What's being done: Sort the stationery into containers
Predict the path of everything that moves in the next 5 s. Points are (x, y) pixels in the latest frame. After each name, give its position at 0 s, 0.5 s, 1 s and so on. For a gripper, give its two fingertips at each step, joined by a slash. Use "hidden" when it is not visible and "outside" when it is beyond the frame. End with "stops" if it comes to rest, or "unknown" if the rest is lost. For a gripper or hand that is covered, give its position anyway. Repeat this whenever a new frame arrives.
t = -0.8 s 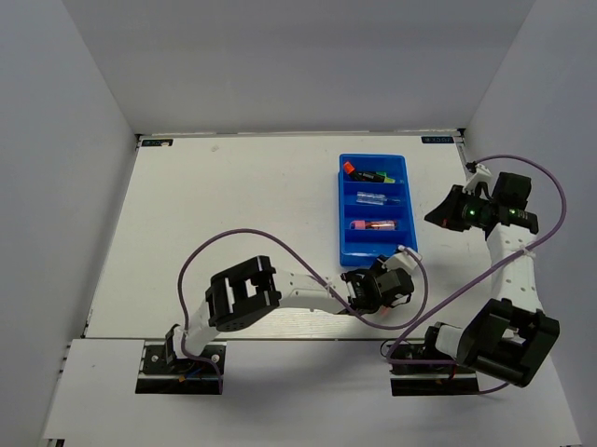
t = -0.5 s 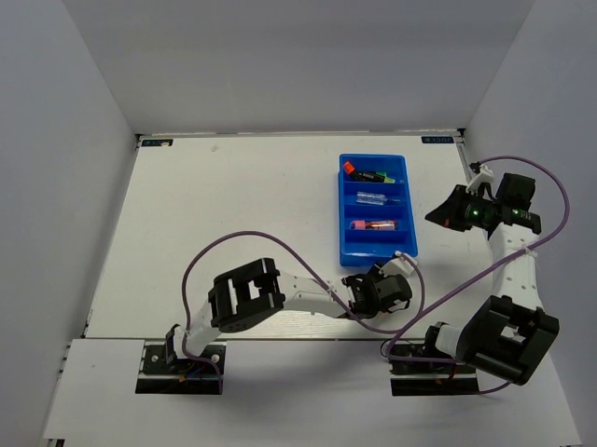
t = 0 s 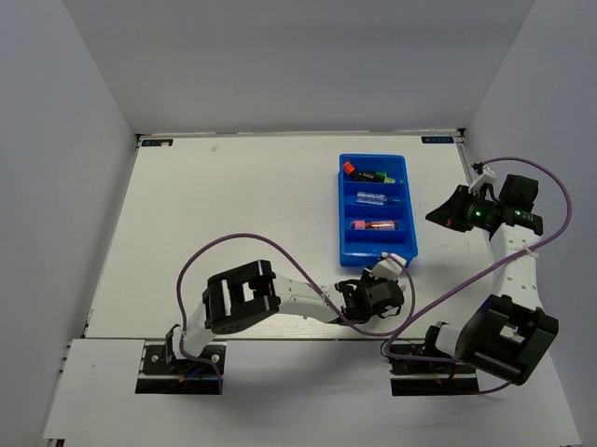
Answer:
orange-pink pen: (392, 302) (392, 302) (392, 302) (392, 302) (392, 302) (392, 302) (392, 302) (392, 302) (391, 302) (389, 302) (380, 286)
pale yellow pen: hidden hidden hidden hidden (383, 229) (374, 242) (368, 253) stops
robot's left gripper: (371, 289)/(382, 295) (365, 294)/(367, 295) (349, 309)/(349, 309) (340, 262)/(340, 262) (380, 230)/(380, 231) (365, 227)/(370, 234) (364, 230)/(364, 230) (234, 235)/(257, 240) (215, 256)/(239, 255) stops
robot's right gripper: (427, 216)/(427, 216) (427, 215)/(427, 215) (421, 213)/(427, 215) (414, 218)/(414, 218) (415, 224)/(416, 220) (414, 233)/(418, 220) (411, 253)/(415, 230) (394, 295)/(389, 278) (395, 312)/(389, 298) (397, 304)/(393, 294) (394, 301)/(394, 301)

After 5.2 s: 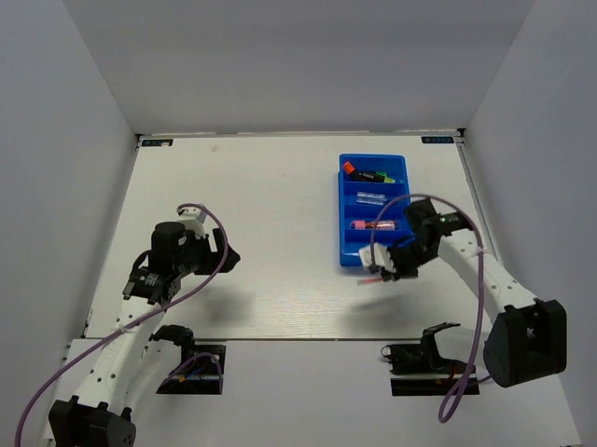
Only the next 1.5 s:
orange-pink pen: (377, 279) (374, 234) (379, 245) (381, 248)
robot's right gripper: (383, 279)/(383, 279) (382, 234)/(382, 234) (384, 247)/(384, 231) (375, 227)/(392, 205)

